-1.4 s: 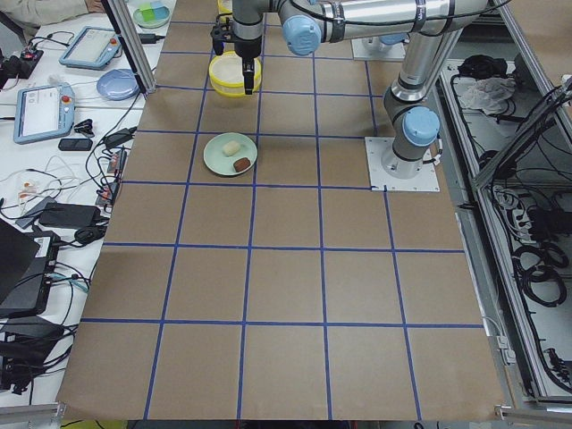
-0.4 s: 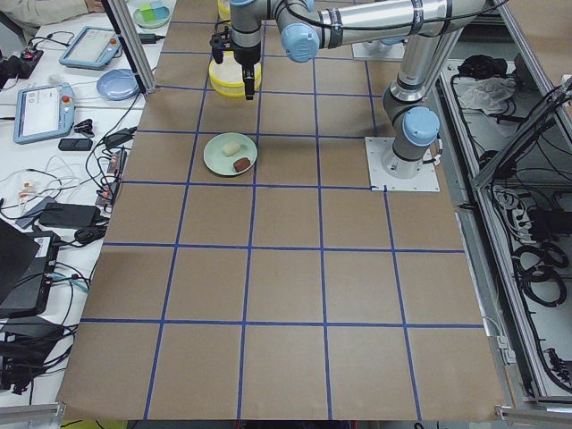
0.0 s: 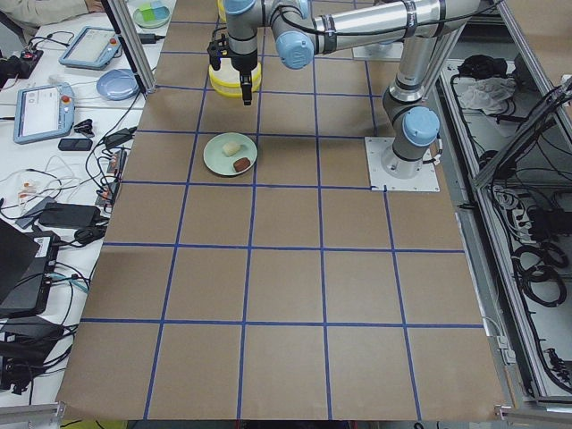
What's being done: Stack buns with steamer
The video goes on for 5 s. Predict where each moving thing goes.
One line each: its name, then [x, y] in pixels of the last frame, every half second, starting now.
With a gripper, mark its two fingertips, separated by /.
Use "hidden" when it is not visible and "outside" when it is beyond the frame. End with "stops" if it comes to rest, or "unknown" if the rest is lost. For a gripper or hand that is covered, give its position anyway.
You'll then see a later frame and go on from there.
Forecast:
white bun: [231, 148] [231, 148] [231, 148] [230, 148] [225, 144] [220, 121] [217, 94] [221, 85] [225, 76] [227, 70] [227, 70]
robot's left gripper: [248, 105]/[246, 84] [238, 122]/[240, 102] [231, 145]/[237, 127] [231, 157]/[237, 140] [231, 151]/[232, 148] [219, 123]/[219, 121] [217, 78]/[216, 77] [234, 63]/[233, 61] [241, 67]/[239, 64] [235, 68]/[230, 51] [224, 88]/[221, 67]

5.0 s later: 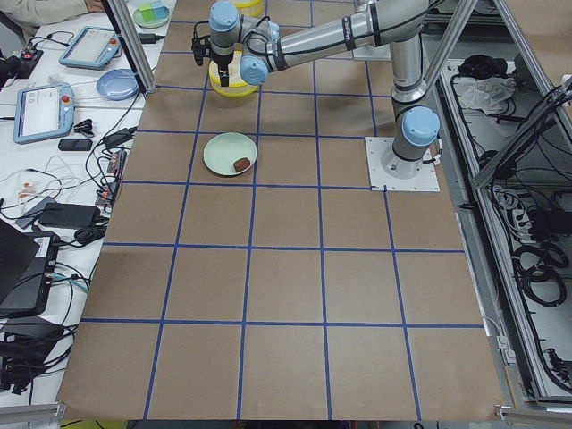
brown bun: [241, 164] [241, 164] [241, 164] [241, 164] [242, 165] [242, 166] [239, 163] [231, 154] [228, 143] [227, 123] [226, 102]
yellow steamer basket: [240, 3] [237, 19] [233, 35] [229, 51] [231, 55] [233, 59] stops
robot's left gripper: [224, 90]/[221, 68] [235, 130]/[236, 110] [246, 151]/[247, 132] [242, 164]/[243, 145] [242, 171]/[243, 153] [243, 169]/[243, 164] [239, 166]/[239, 163] [231, 154]/[231, 152] [230, 146]/[229, 144] [229, 132]/[228, 130] [228, 105]/[227, 104]
robot's right gripper: outside outside [236, 21]/[236, 20] [238, 40]/[239, 39] [241, 46]/[242, 45] stops

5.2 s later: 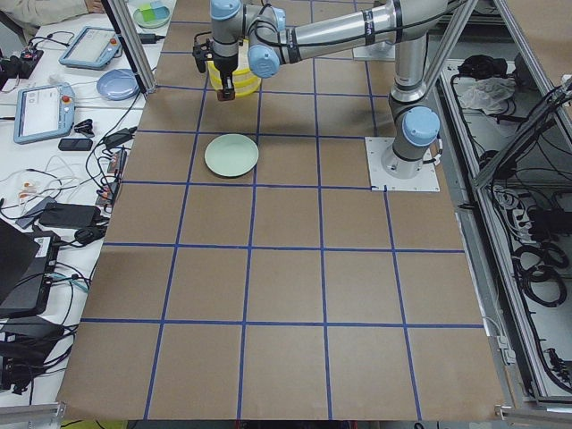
brown bun: [225, 95] [223, 77] [224, 61] [230, 52] [237, 51] [231, 55] [231, 55] [242, 57] [252, 58] stops
robot's left gripper: [227, 99]/[227, 97] [222, 78]/[222, 76] [224, 59]/[223, 57] [228, 52]/[227, 50] [234, 57]/[224, 40] [234, 56]/[223, 36] [229, 60]/[222, 39] [235, 80]/[232, 61] [249, 93]/[247, 75] [264, 86]/[262, 69] [266, 78]/[264, 60]
robot's right gripper: [242, 47]/[243, 45] [240, 44]/[245, 34] [259, 11]/outside outside stops

